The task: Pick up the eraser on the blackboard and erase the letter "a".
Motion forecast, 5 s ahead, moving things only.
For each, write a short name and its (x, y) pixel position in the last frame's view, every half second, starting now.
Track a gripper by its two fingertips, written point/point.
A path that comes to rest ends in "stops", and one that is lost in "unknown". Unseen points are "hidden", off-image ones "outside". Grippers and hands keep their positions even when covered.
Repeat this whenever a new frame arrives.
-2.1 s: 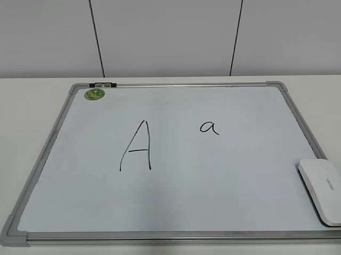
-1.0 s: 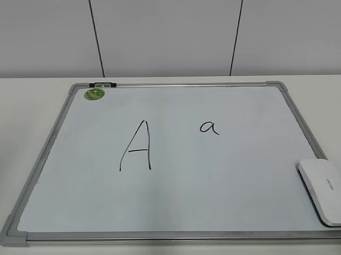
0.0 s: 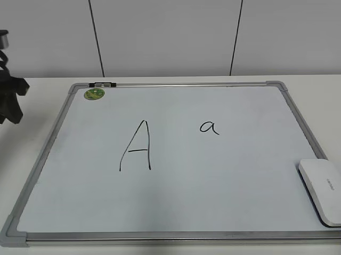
robot's left gripper: (4, 118)/(17, 117) (34, 123)/(45, 122) (43, 132)/(54, 132) (39, 137)/(50, 136) (45, 137)/(47, 136) stops
robot's right gripper: outside outside outside outside outside outside outside outside (335, 183)/outside (320, 179)/outside (312, 189)/outside

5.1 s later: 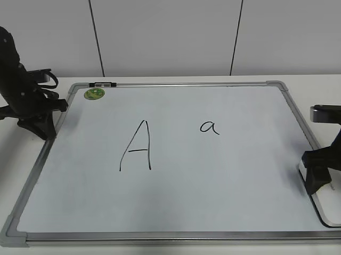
white board eraser: (327, 192) (327, 192) (327, 192) (327, 192) (327, 192) (328, 178) (300, 152) (266, 134) (251, 129) (235, 128) (219, 129)
robot's right gripper: (310, 191)/outside (307, 185)/outside (306, 183)/outside (305, 188)/(340, 189) (309, 191)/(339, 191) (310, 189)/(340, 189) (287, 148)/(316, 147) (247, 128)/(270, 127) (234, 123)/(256, 123) (220, 124)/(241, 124) (205, 124)/(225, 126)

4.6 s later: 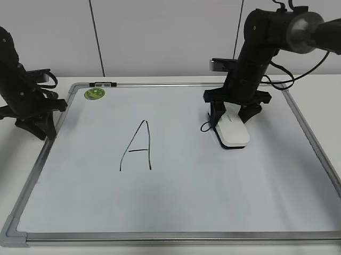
white board eraser: (229, 128) (215, 129) (207, 131) (209, 130) (222, 127) (221, 128) (207, 133) (200, 135) (227, 129) (254, 98) (290, 112)
robot's right gripper: (213, 124)/(234, 124) (201, 125)/(221, 127) (189, 128)/(210, 129) (194, 126)/(215, 128) (212, 122)/(232, 123) (208, 123)/(228, 125) (192, 130)/(213, 129) (180, 137)/(201, 134) (216, 123)/(237, 122) (235, 91)/(258, 90) (280, 115)/(305, 115)

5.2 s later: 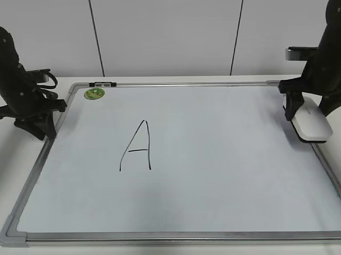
white board eraser: (308, 118) (305, 126) (302, 127) (301, 128) (299, 131) stops
robot's left gripper: (44, 137)/(52, 136) (44, 137)/(52, 136) (44, 137)/(52, 136) (44, 137)/(52, 136) (44, 137)/(52, 136) (44, 137)/(52, 136) (42, 137)/(52, 135) (15, 114)/(43, 113) (0, 112)/(30, 111) outside outside
robot's right gripper: (290, 117)/(315, 117) (288, 124)/(312, 125) (286, 124)/(310, 125) (285, 123)/(308, 124) (282, 129)/(306, 130) (282, 130)/(308, 131) (281, 107)/(311, 107) (286, 83)/(316, 84) (302, 68)/(330, 72) (299, 109)/(330, 110) outside

